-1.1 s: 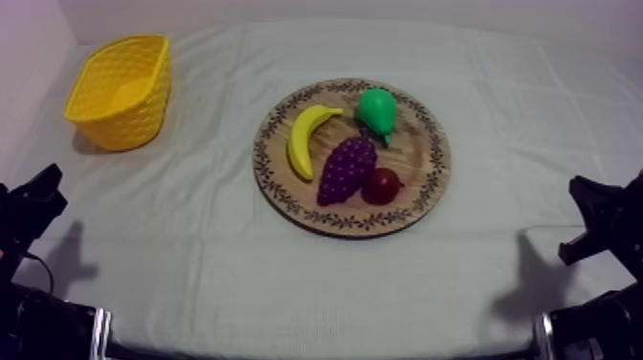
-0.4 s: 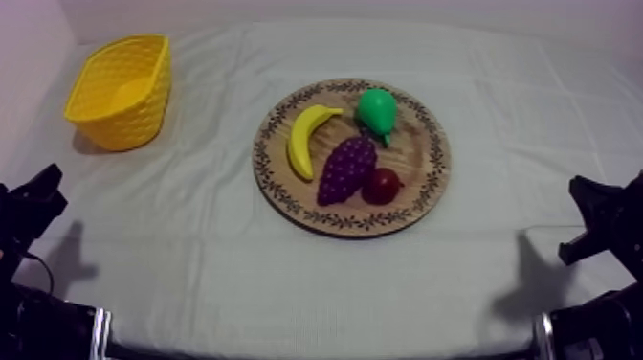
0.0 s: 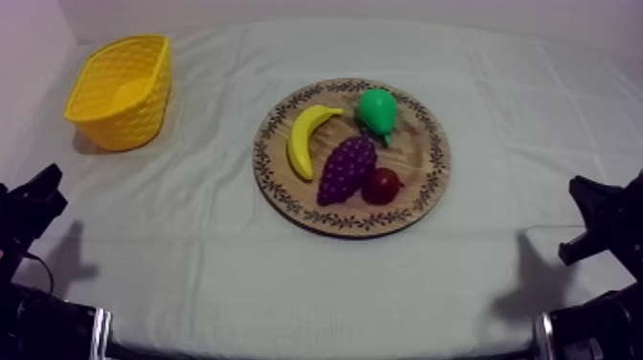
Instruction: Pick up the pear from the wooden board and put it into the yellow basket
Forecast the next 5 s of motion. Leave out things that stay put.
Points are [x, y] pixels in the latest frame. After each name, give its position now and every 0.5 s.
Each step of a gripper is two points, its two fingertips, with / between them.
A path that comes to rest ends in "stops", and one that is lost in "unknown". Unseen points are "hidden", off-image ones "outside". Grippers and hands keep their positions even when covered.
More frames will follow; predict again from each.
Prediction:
robot's left gripper: [59, 173]/[59, 173] [59, 173]/[59, 173] [44, 138]/[44, 138] [21, 20]/[22, 20] outside outside [270, 33]/[343, 36] [319, 62]/[386, 71] [345, 91]/[405, 102] [348, 102]/[405, 112] [350, 115]/[388, 122]

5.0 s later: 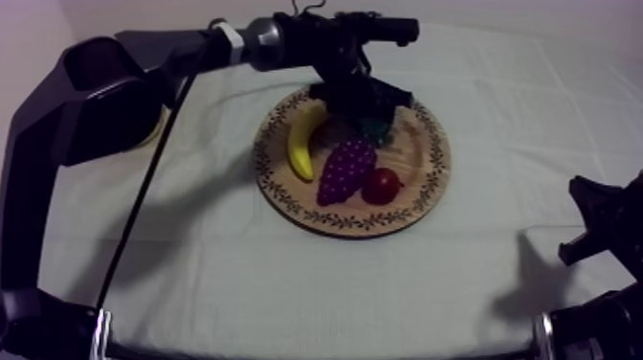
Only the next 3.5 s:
green pear: [374, 116] [306, 59] [245, 68] [184, 76] [144, 85] stops
robot's left gripper: [350, 115]/[388, 122] [293, 67]/[333, 70] [150, 27]/[189, 20] [86, 72]/[133, 63] [63, 56]/[90, 49] [44, 81]/[48, 80] [60, 175]/[60, 175] [60, 174]/[60, 174]

